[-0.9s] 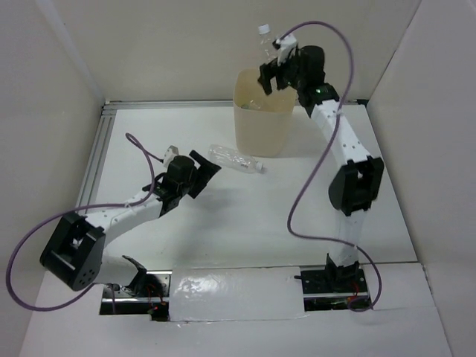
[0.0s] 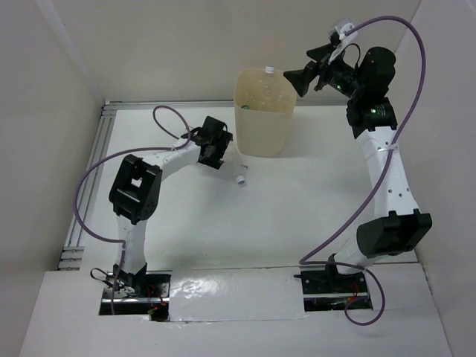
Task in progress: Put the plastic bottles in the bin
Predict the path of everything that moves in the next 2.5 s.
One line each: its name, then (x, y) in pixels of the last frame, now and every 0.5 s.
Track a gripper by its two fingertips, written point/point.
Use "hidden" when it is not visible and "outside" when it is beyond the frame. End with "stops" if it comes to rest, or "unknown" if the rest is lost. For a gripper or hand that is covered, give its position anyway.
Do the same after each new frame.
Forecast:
clear plastic bottle with white cap: (234, 161) (234, 169) (226, 168) (238, 106) (261, 74) (272, 97)
robot's left gripper: (222, 161)/(230, 141) (223, 168)/(236, 153) (210, 180)/(223, 171) (222, 81)/(239, 73) (251, 76)/(268, 70) (249, 72)/(274, 66)
robot's right gripper: (285, 72)/(306, 52) (287, 87)/(307, 73) (286, 100)/(304, 88) (309, 141)/(318, 136) (305, 169)/(318, 163) (301, 177)/(320, 167)

